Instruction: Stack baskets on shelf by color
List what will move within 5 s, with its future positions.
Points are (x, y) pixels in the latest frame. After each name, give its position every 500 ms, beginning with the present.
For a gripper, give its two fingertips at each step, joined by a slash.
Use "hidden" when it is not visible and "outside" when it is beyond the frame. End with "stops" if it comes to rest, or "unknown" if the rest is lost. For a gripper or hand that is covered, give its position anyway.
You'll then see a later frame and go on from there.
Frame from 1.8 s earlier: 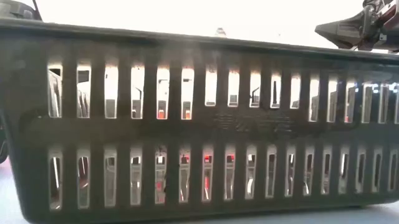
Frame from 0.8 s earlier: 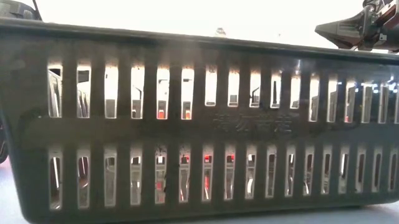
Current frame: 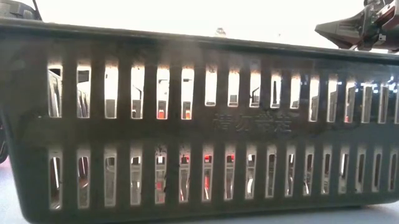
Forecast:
right gripper: (315, 26)/(314, 30) (320, 14)/(317, 19) (312, 32)/(311, 35) (311, 56)/(318, 58) (313, 81)/(329, 84) (315, 106)/(340, 109) (320, 114)/(346, 115) (324, 121)/(352, 121) (324, 123)/(347, 123) (325, 124)/(342, 124) (327, 118)/(334, 118)
left gripper: (87, 73)/(87, 80) (87, 73)/(87, 80) (98, 56)/(98, 61) (100, 53)/(100, 58) stops

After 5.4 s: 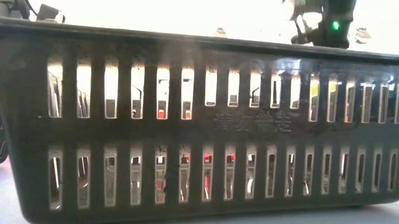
yellow basket: (319, 92) (254, 62) (235, 89) (240, 101) hidden hidden hidden hidden hidden hidden hidden
right gripper: (319, 90)/(325, 91) (261, 54)/(266, 55) (235, 84)/(240, 85) (233, 95)/(241, 97) (232, 82)/(245, 85) (231, 70)/(249, 74) (194, 13)/(198, 13) (164, 51)/(178, 53) (160, 103)/(187, 108) (169, 113)/(187, 116) (162, 92)/(183, 91)

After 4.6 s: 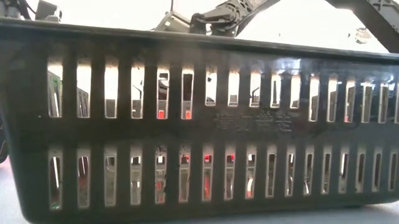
red basket: (196, 142) (196, 142) (196, 142) (201, 143) (197, 95) (170, 19) (189, 76) (200, 111) (203, 121) stops
right gripper: (171, 115)/(187, 117) (160, 86)/(182, 84) (187, 90)/(212, 87) (214, 101)/(236, 99) (228, 121)/(236, 123) outside (206, 96)/(212, 98) (211, 107)/(217, 109) (211, 111)/(229, 116) (204, 69)/(221, 75) (172, 67)/(189, 71)

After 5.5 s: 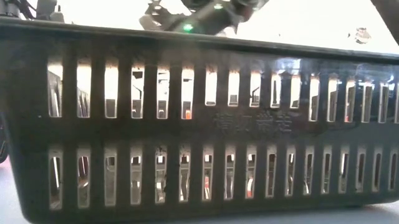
large black slotted basket: (203, 121) (203, 121) (203, 121) (203, 121) (203, 121) (203, 121) (164, 122) (125, 123) stops
yellow basket: hidden hidden (229, 2) (267, 2) (304, 2) hidden hidden hidden hidden hidden hidden
right gripper: (134, 76)/(153, 78) (160, 100)/(168, 101) (237, 2)/(244, 6) outside outside outside outside (229, 21)/(235, 21) (168, 49)/(175, 52) (154, 94)/(163, 96) (153, 103)/(162, 105)
left gripper: (103, 36)/(103, 40) (103, 40)/(103, 44) (105, 26)/(105, 29) (101, 17)/(102, 21) (98, 9)/(99, 12) (101, 17)/(103, 21) (103, 20)/(105, 24) (105, 23)/(106, 27) (105, 34)/(106, 38) (105, 39)/(105, 42) (105, 38)/(105, 42)

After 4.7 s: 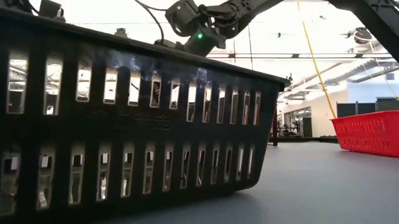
right gripper: (153, 103)/(162, 105) (153, 103)/(162, 105) (149, 98)/(160, 101) (145, 92)/(158, 96) (146, 93)/(160, 97) (156, 111)/(172, 114) (155, 113)/(172, 117) (147, 109)/(166, 115) (134, 102)/(158, 110) (131, 100)/(156, 104) (132, 100)/(156, 104)

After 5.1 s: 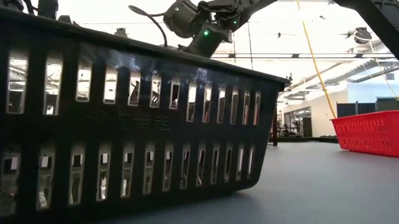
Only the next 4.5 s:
right gripper: (132, 100)/(156, 105) (148, 102)/(167, 107) (152, 104)/(171, 109) (150, 96)/(169, 101) (153, 106)/(171, 112) (153, 107)/(171, 113) (153, 107)/(171, 113) (165, 93)/(181, 98) (177, 79)/(191, 83) (187, 68)/(199, 72)
left gripper: (104, 34)/(104, 38) (104, 34)/(104, 38) (104, 36)/(104, 39) (104, 41)/(104, 45) (104, 44)/(104, 47) (104, 47)/(104, 50) (104, 47)/(104, 50) (104, 48)/(104, 52) stops

